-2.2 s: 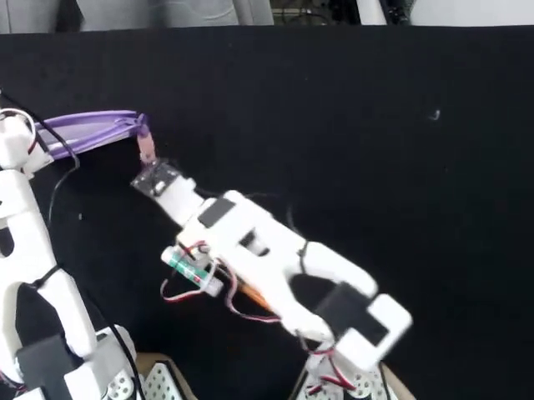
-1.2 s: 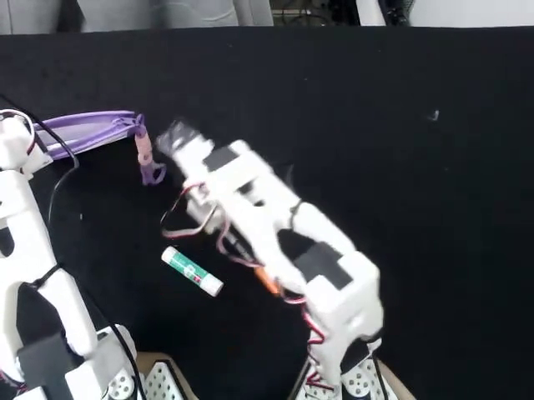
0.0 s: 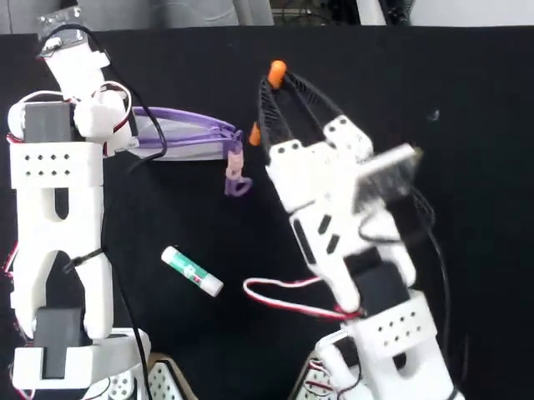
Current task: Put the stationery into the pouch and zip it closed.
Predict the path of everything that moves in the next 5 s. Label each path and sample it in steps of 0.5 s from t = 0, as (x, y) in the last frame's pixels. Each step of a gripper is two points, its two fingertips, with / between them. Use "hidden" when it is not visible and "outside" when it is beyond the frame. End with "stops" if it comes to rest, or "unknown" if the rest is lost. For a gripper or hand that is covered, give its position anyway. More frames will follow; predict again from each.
purple mesh zipper pouch: (179, 136) (179, 136) (179, 136) (179, 136) (166, 124) (146, 109) (167, 135) (157, 135) (161, 154) (159, 149) (153, 150)
orange and black pen: (267, 103) (237, 117) (211, 117) (189, 129) (166, 128) (147, 113) (171, 138) (159, 143) (160, 160) (166, 152) (166, 154)
left gripper: (128, 138)/(129, 132) (128, 138)/(129, 132) (128, 138)/(129, 132) (127, 138)/(129, 131) (112, 129)/(114, 122) (88, 115)/(89, 108) (108, 129)/(111, 122) (102, 133)/(103, 126) (104, 145)/(107, 138) (98, 141)/(103, 133) (90, 139)/(95, 130)
right gripper: (264, 78)/(285, 72) (241, 105)/(262, 96) (213, 105)/(234, 99) (197, 115)/(227, 98) (211, 121)/(263, 88) (243, 125)/(300, 92) stops

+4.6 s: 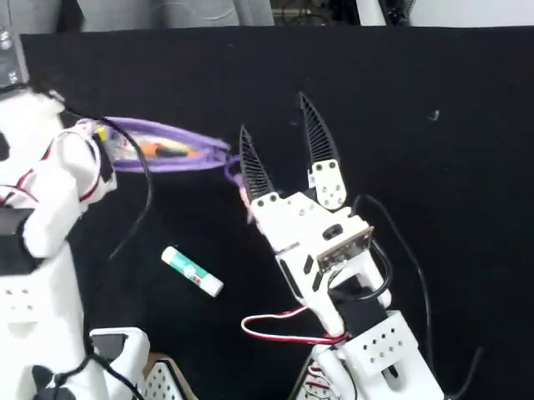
purple mesh zipper pouch: (159, 148) (152, 150) (150, 134) (149, 124) (147, 128) (142, 121) (143, 124) (138, 123) (133, 122) (129, 119) (129, 118)
orange and black pen: (167, 151) (165, 155) (159, 141) (155, 135) (153, 145) (148, 138) (150, 139) (147, 136) (143, 132) (140, 127) (140, 126)
left gripper: (97, 140)/(102, 132) (88, 138)/(93, 130) (89, 131)/(93, 123) (92, 125)/(94, 118) (94, 120)/(96, 114) (91, 114)/(93, 107) (93, 112)/(95, 105) (88, 113)/(89, 106) (83, 113)/(84, 107) (78, 112)/(80, 106) (78, 112)/(80, 106)
right gripper: (243, 125)/(300, 92) (244, 124)/(301, 91) (243, 125)/(301, 90) (243, 125)/(300, 90) (243, 125)/(300, 92) (243, 125)/(300, 92) (243, 125)/(300, 92) (242, 125)/(299, 92) (241, 126)/(299, 92) (207, 219)/(244, 176) (186, 281)/(205, 244)

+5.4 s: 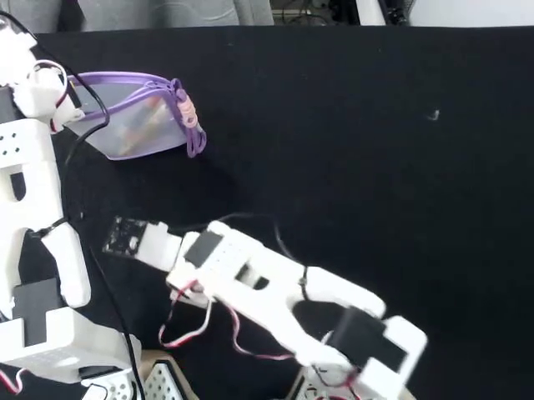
purple mesh zipper pouch: (128, 115) (128, 115) (129, 115) (135, 113) stops
green and white glue stick: hidden hidden hidden (224, 135) (215, 79) (153, 77) (136, 67) (140, 56) (138, 56) (139, 67) (145, 82)
left gripper: (78, 111)/(79, 104) (78, 111)/(79, 104) (79, 110)/(81, 103) (87, 106)/(89, 99) (91, 103)/(93, 97) stops
right gripper: (189, 288)/(206, 252) (189, 278)/(199, 262) (201, 233)/(214, 220) (214, 155)/(230, 144) (203, 86)/(227, 73) (136, 77)/(161, 59) (122, 72)/(148, 57) (125, 61)/(151, 49) (124, 60)/(150, 50) (127, 62)/(159, 47) (133, 61)/(178, 38)

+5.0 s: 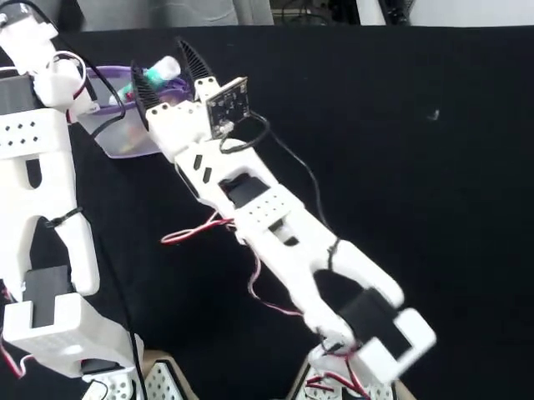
purple mesh zipper pouch: (138, 112) (134, 110) (134, 110) (134, 110) (134, 111) (133, 112) (139, 110) (169, 95) (198, 88) (226, 84) (231, 88)
orange and black pen: (148, 121) (147, 120) (147, 120) (147, 120) (147, 120) (147, 120) (154, 118) (183, 104) (209, 102) (233, 95) (241, 100)
green and white glue stick: (145, 82) (125, 129) (125, 129) (125, 129) (125, 130) (124, 130) (129, 126) (155, 106) (180, 94) (204, 80) (251, 75)
left gripper: (91, 104)/(93, 97) (89, 99)/(91, 93) (89, 99)/(91, 93) (89, 100)/(90, 93) (88, 101)/(90, 94) (87, 102)/(89, 91) (92, 100)/(97, 73) (129, 84)/(149, 48) (179, 72)/(216, 26) (217, 59)/(269, 10) (133, 53)/(174, 20)
right gripper: (133, 61)/(178, 38) (146, 65)/(193, 35) (176, 101)/(216, 63) (178, 124)/(214, 91) (178, 125)/(205, 101) (180, 114)/(197, 100) (195, 115)/(209, 103) (214, 107)/(228, 97) (239, 106)/(252, 98) (262, 104)/(275, 97) (284, 104)/(297, 98)

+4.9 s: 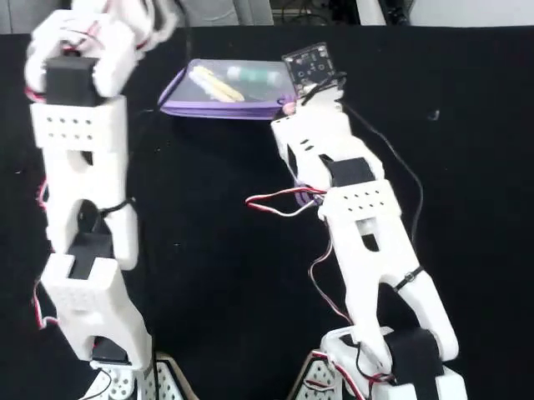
purple mesh zipper pouch: (232, 89) (229, 86) (232, 90) (232, 90) (232, 90) (232, 91) (233, 93) (239, 81) (225, 102) (219, 109) (219, 110)
green and white glue stick: (255, 76) (239, 71) (227, 83) (227, 83) (227, 83) (227, 84) (227, 87) (226, 88) (207, 114) (201, 122) (200, 122)
left gripper: (133, 46)/(174, 12) (129, 83)/(177, 49) (154, 112)/(192, 98) (168, 124)/(207, 118) (182, 136)/(222, 137) (197, 137)/(234, 142) (212, 120)/(242, 125) (221, 115)/(234, 119) (204, 143)/(214, 147) (196, 148)/(208, 154) (194, 146)/(207, 153)
right gripper: (284, 106)/(297, 100) (283, 97)/(296, 91) (270, 88)/(284, 81) (270, 88)/(284, 81) (270, 88)/(284, 81) (270, 89)/(284, 82) (270, 91)/(284, 84) (277, 88)/(290, 81) (301, 76)/(313, 70) (289, 96)/(300, 90) (268, 124)/(285, 112)

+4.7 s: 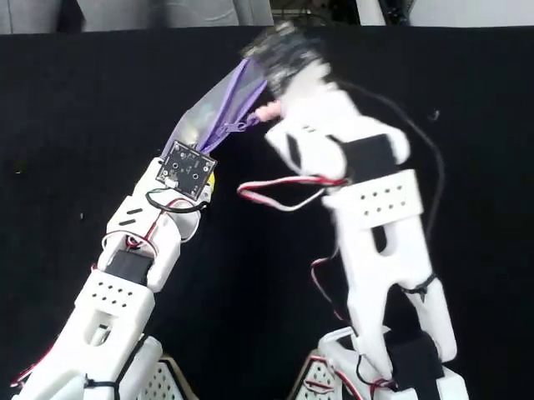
right gripper: (280, 107)/(290, 101) (260, 136)/(281, 120) (240, 166)/(272, 140) (224, 187)/(263, 154) (220, 180)/(254, 154) (217, 179)/(241, 163) (225, 166)/(242, 156) (249, 132)/(265, 123) (290, 97)/(300, 93) (284, 112)/(299, 106) (237, 162)/(276, 142)

